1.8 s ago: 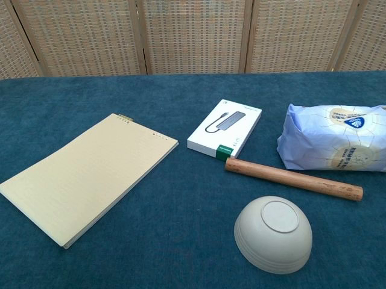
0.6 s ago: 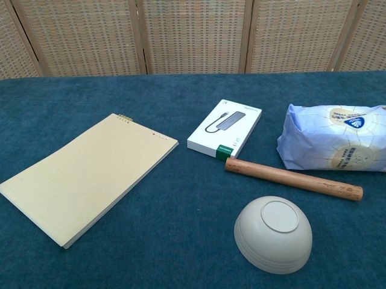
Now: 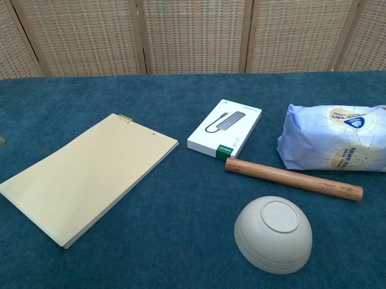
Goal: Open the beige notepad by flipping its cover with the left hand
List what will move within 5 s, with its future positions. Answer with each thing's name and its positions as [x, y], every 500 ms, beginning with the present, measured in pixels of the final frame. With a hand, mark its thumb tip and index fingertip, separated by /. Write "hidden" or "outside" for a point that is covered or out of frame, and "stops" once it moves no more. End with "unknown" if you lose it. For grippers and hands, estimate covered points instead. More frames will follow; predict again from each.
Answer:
beige notepad: [88, 175] [88, 175] [88, 175] [88, 175] [88, 175] [88, 175] [88, 175] [91, 173] [93, 171] [94, 169] [98, 164]
left robot hand: [0, 214]/[5, 142] [7, 217]/[42, 144] [18, 219]/[56, 153] [17, 222]/[57, 158] [22, 223]/[61, 161] [29, 221]/[65, 161] [31, 221]/[67, 162] [36, 218]/[69, 159] [40, 214]/[71, 156] [42, 209]/[70, 155] [45, 198]/[69, 157]

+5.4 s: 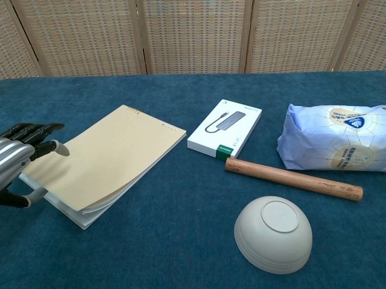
beige notepad: [100, 161] [102, 160] [103, 159] [104, 158] [99, 164] [92, 172] [77, 190] [62, 209] [50, 226] [45, 234] [48, 220]
left robot hand: [47, 189]/[68, 154] [49, 181]/[71, 150] [51, 178]/[74, 154] [54, 171]/[69, 160] [45, 166]/[58, 161] [33, 163]/[46, 161] [16, 180]/[31, 178] [2, 198]/[6, 194] outside outside outside

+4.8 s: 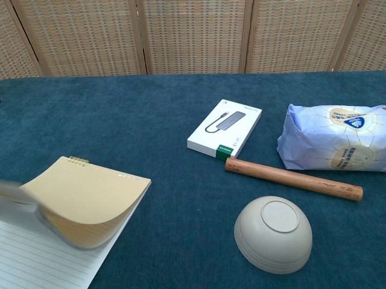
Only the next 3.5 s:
beige notepad: [46, 232] [50, 202] [56, 190] [64, 176] [75, 174] [89, 181] stops
left robot hand: outside [14, 96]/[22, 88] [48, 80]/[54, 74] [67, 54]/[73, 48] [79, 49]/[86, 30] [81, 57]/[92, 7] [66, 87]/[80, 34] [7, 117]/[0, 63]

